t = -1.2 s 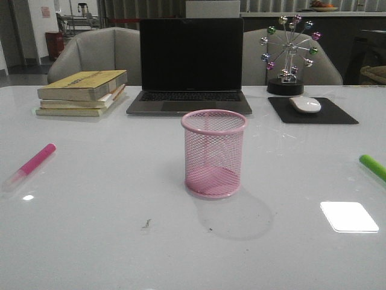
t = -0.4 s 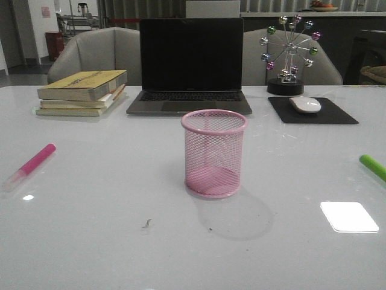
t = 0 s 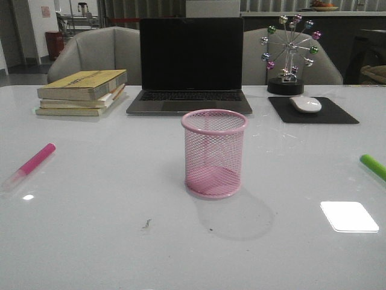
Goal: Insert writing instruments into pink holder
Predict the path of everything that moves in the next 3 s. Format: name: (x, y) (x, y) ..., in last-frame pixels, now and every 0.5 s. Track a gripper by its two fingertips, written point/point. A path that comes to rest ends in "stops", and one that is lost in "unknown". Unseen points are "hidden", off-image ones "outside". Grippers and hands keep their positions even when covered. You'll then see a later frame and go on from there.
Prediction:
robot's right gripper: outside outside outside outside outside (376, 127)/outside (359, 156)/outside

